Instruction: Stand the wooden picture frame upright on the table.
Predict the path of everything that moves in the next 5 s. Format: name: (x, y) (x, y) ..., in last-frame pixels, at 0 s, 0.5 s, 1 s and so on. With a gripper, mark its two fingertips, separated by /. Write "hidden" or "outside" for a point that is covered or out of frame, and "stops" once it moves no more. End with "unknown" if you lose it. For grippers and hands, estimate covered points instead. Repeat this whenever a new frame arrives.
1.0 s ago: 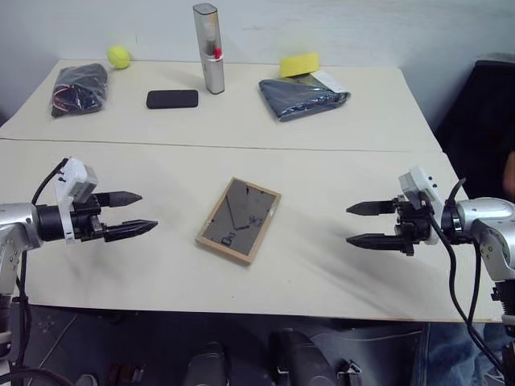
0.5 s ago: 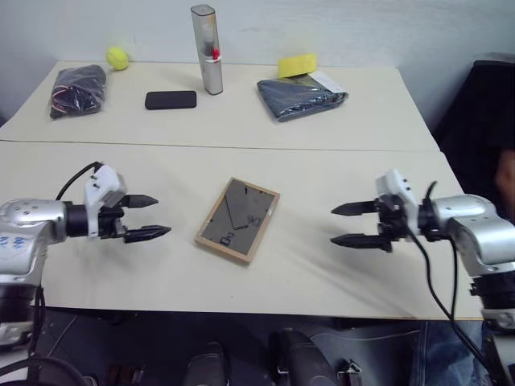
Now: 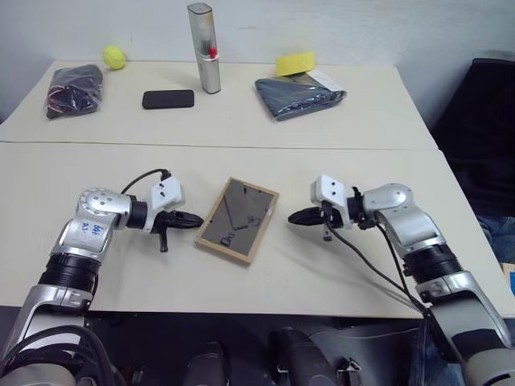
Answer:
wooden picture frame: (240, 219) (250, 225) (252, 224) (253, 222) (252, 217) (255, 207) (256, 209) (251, 203) (248, 196) (253, 194) (258, 192)
left gripper: (203, 220)/(204, 223) (215, 231)/(216, 234) (215, 245)/(218, 243) (241, 243)/(245, 238) (242, 240)/(245, 237) (243, 233)/(246, 230) (243, 235)/(247, 232) (237, 229)/(241, 226) (233, 224)/(237, 220) (212, 218)/(221, 226) (191, 213)/(206, 232)
right gripper: (288, 218)/(288, 220) (280, 211)/(280, 214) (289, 237)/(289, 240) (280, 238)/(280, 241) (279, 233)/(280, 241) (280, 203)/(280, 233) (257, 188)/(250, 229) (262, 176)/(256, 210) (265, 170)/(262, 191) (266, 187)/(263, 204) (266, 205)/(265, 216)

